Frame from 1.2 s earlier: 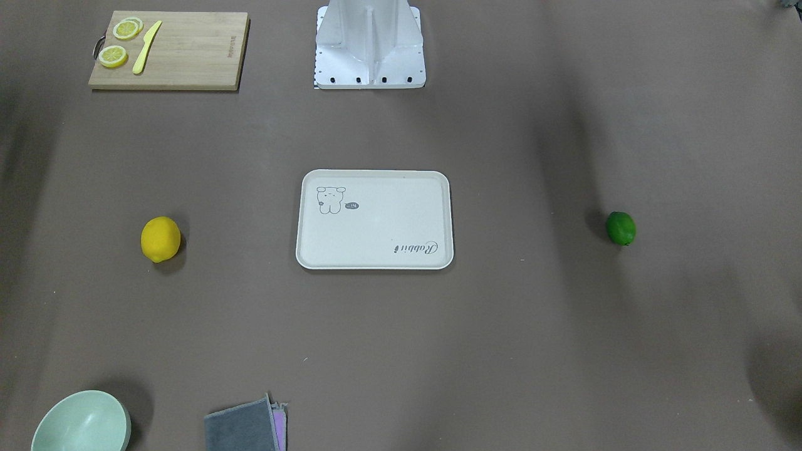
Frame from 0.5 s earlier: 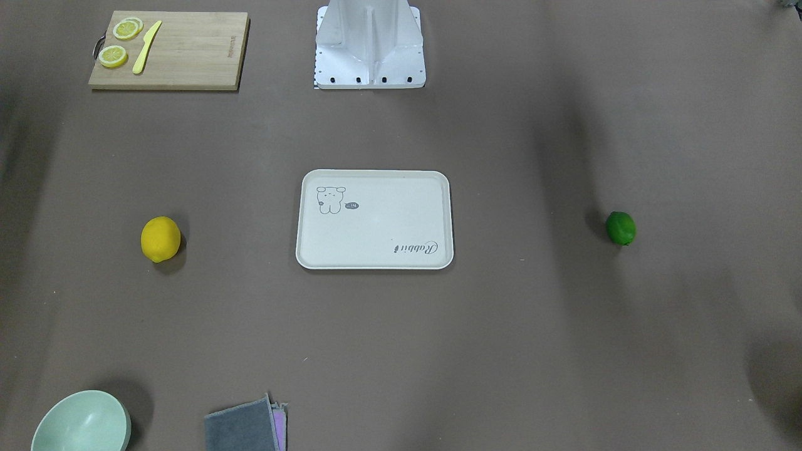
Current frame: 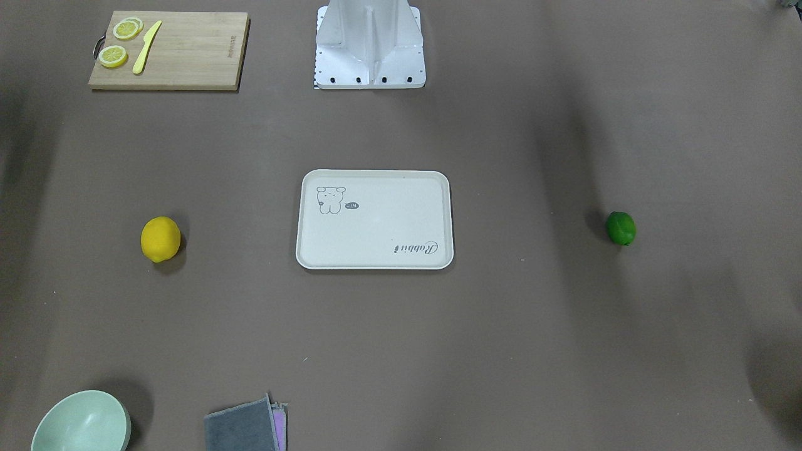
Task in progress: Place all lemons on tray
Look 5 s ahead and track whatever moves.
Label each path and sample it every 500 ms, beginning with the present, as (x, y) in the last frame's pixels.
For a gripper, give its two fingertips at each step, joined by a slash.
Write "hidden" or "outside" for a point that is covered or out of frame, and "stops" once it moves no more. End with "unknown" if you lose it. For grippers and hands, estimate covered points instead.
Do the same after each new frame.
yellow lemon: (160, 239) (160, 239) (160, 239) (160, 239) (160, 239) (160, 239) (160, 239) (161, 239) (165, 239) (196, 238) (237, 233)
green lime: (620, 228) (620, 228) (620, 228) (620, 228) (620, 228) (620, 228) (620, 228) (620, 228) (620, 228) (619, 229) (559, 223)
robot's left gripper: outside outside outside outside/(786, 181) (719, 215)/(676, 214) (672, 222)/(630, 221) (656, 225)/(614, 225) (645, 226)/(604, 226) (637, 227)/(599, 227) (625, 226)/(604, 226) (602, 229)/(581, 226)
robot's right gripper: outside outside outside (89, 238)/(35, 239) (142, 233)/(93, 239) (162, 234)/(115, 240) (172, 235)/(126, 242) (173, 237)/(131, 244) (174, 238)/(142, 242) (207, 237)/(176, 240) (273, 220)/(242, 223)

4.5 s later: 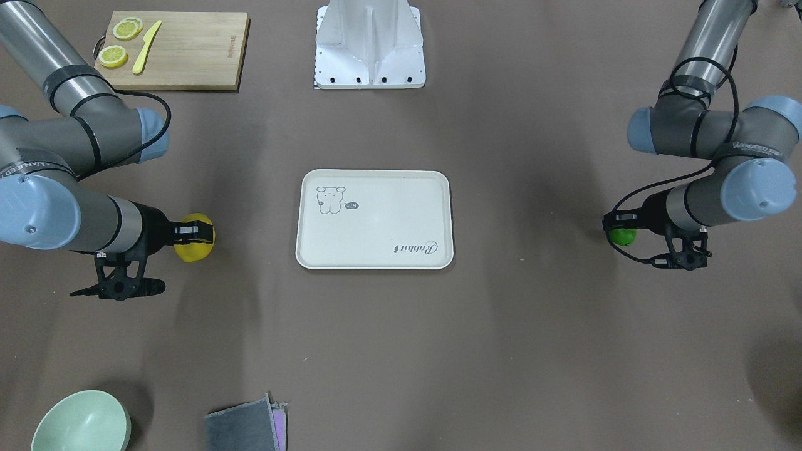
yellow lemon: (194, 238) (236, 233) (277, 228) (318, 223) stops
green lime: (622, 229) (561, 223) (500, 217) (440, 211) (430, 213) (420, 216) (414, 218) stops
robot's left gripper: (624, 226)/(603, 226) (604, 229)/(583, 226) (507, 214)/(485, 205) (446, 213)/(426, 203) (421, 215)/(400, 206) (443, 218)/(405, 204) (559, 243)/(518, 233) (728, 258)/(678, 246) outside outside outside
robot's right gripper: (205, 237)/(174, 240) (271, 220)/(240, 224) (310, 213)/(280, 220) (327, 218)/(298, 226) (332, 217)/(290, 228) (314, 233)/(269, 242) (252, 235)/(207, 247) (162, 213)/(117, 223) (63, 211)/(16, 219) outside outside

